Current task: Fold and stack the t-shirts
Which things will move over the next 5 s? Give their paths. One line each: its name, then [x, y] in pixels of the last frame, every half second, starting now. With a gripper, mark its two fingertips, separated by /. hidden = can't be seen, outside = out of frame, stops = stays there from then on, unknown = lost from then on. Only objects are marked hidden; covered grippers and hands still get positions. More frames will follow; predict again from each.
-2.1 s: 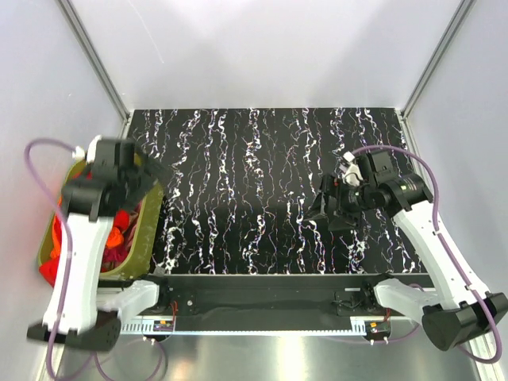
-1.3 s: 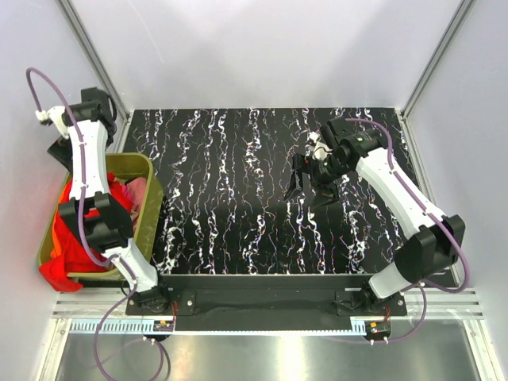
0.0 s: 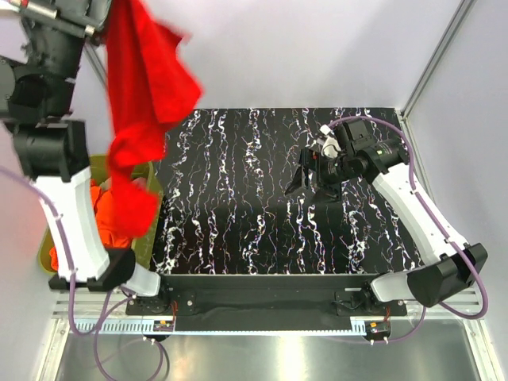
red t-shirt: [143, 107] [269, 147] [256, 186] [242, 207] [242, 207] [251, 191] [254, 160] [249, 158] [265, 190] [272, 184] [272, 185]
left gripper: outside [229, 74]/[227, 78] [219, 143]/[206, 151] [215, 179]/[192, 189] [233, 169]/[218, 171] [228, 154]/[223, 156] [196, 124]/[193, 127] [167, 123]/[165, 127] [193, 132]/[190, 134] [209, 141]/[203, 143] [206, 163]/[187, 165]
right gripper: [285, 194]/[311, 202] [289, 198]/[314, 206] [287, 193]/[311, 201] [279, 181]/[302, 188] [266, 175]/[280, 183] [281, 161]/[285, 163] [324, 136]/[327, 139] [358, 141]/[361, 145] [354, 146]/[357, 149] [352, 147]/[359, 151] [352, 151]/[374, 163]

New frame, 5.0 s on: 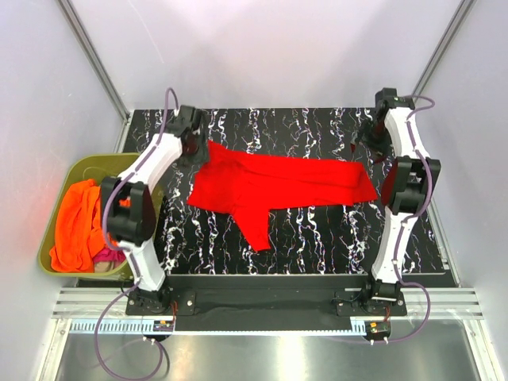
red t-shirt: [272, 185] [272, 185] [272, 185] [272, 185] [272, 185] [272, 185] [272, 185] [272, 185] [275, 186] [278, 184] [285, 131]
left gripper: [206, 163]/[187, 165] [196, 186]/[178, 193] [195, 189]/[177, 196] [194, 194]/[178, 198] [198, 187]/[184, 192] [201, 179]/[193, 184] [201, 180]/[195, 183] [201, 180]/[195, 183] [197, 170]/[193, 173] [193, 145]/[190, 148] outside
right gripper: [352, 151]/[374, 163] [342, 185]/[357, 196] [339, 187]/[354, 198] [339, 187]/[354, 198] [344, 190]/[355, 200] [350, 194]/[356, 202] [348, 198]/[353, 205] [348, 201]/[351, 204] [354, 191]/[357, 194] [365, 165]/[368, 167] [392, 91]/[395, 95]

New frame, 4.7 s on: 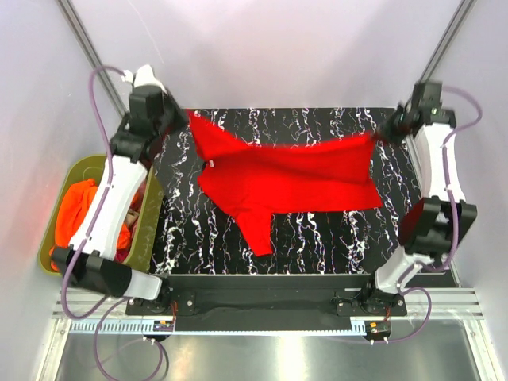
red t-shirt: [280, 179] [287, 108] [281, 90] [262, 168] [266, 196] [267, 188] [279, 133] [303, 37] [304, 127] [304, 174] [305, 198]
left gripper: [190, 117]/[187, 121] outside outside [152, 168]/[149, 171] [160, 214]/[158, 217] [170, 183]/[168, 187] [174, 121]/[171, 125] outside [189, 175]/[186, 179] [192, 193]/[189, 197] [196, 222]/[195, 225]
right gripper: [373, 135]/[376, 138] [402, 69]/[404, 73] [405, 76]/[407, 81] [364, 202]/[367, 206] [352, 237]/[355, 240] [363, 209]/[365, 212] [392, 110]/[395, 113] [438, 12]/[439, 17] [410, 148]/[412, 151] [397, 205]/[400, 209] [394, 222]/[397, 225]

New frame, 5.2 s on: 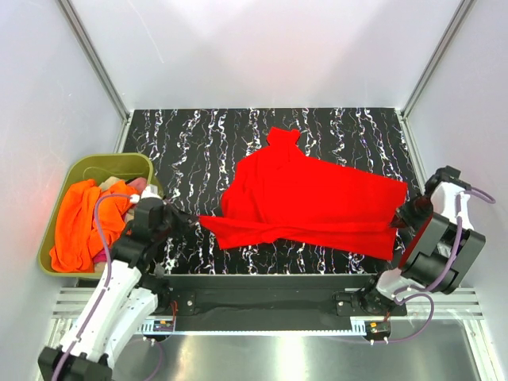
red t-shirt: [305, 201] [306, 199] [312, 159] [315, 79] [289, 48] [253, 136] [280, 185] [291, 179] [290, 165] [290, 101] [257, 140]
left gripper: [200, 217]/[198, 220] [233, 193]/[231, 196] [226, 84]/[224, 88] [191, 7]/[188, 9] outside outside [142, 52]/[139, 55] [201, 82]/[199, 86] [208, 76]/[206, 80] [149, 5]/[146, 7] outside
right gripper: [390, 224]/[393, 227] [376, 214]/[379, 217] [400, 124]/[403, 128] [432, 21]/[434, 25] [451, 1]/[455, 2] [455, 40]/[461, 39] [404, 97]/[407, 98] [379, 120]/[381, 123] [377, 118]/[380, 121] [428, 48]/[431, 52] [472, 66]/[478, 65]

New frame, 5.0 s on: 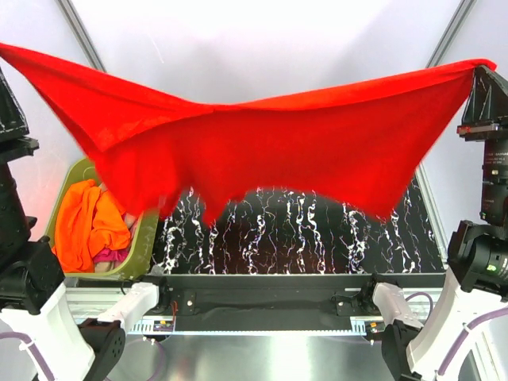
red t-shirt: [254, 143] [292, 190] [298, 195] [302, 187] [304, 183] [304, 183] [304, 183] [298, 182] [286, 181] [285, 182] [282, 186]
left gripper: outside [171, 70]/[168, 74] [214, 113]/[212, 116] [225, 103]/[223, 108] [227, 103]/[222, 112] [222, 133]/[209, 139] [234, 164]/[220, 170] [224, 158]/[218, 161] [217, 153]/[207, 158] [219, 186]/[204, 194] [218, 208]/[200, 215]
right gripper: [475, 67]/[482, 66] [405, 108]/[407, 112] [378, 140]/[381, 143] [377, 132]/[380, 137] [372, 120]/[382, 131] [349, 146]/[363, 158] [297, 185]/[312, 193] [297, 189]/[310, 196] [306, 195]/[318, 202] [332, 200]/[343, 208] [346, 200]/[355, 207]

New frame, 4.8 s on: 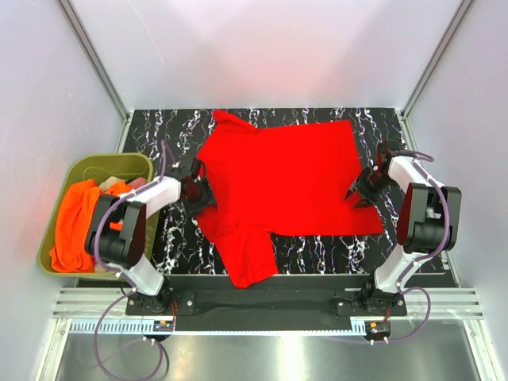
red t-shirt: [282, 186] [282, 186] [282, 186] [282, 187] [284, 195] stops
left gripper: [217, 206]/[199, 214] [219, 210]/[202, 217] [222, 213]/[205, 220] [232, 224]/[216, 230] [226, 225]/[207, 230] [228, 189]/[213, 195] [231, 151]/[219, 160] [230, 133]/[221, 142] [232, 132]/[223, 141] [234, 130]/[230, 135] [256, 110]/[249, 119]
right gripper: [344, 199]/[354, 207] [350, 202]/[356, 208] [356, 206]/[359, 208] [355, 213]/[358, 216] [364, 203]/[373, 212] [358, 184]/[366, 193] [351, 165]/[359, 174] [348, 159]/[356, 167] stops

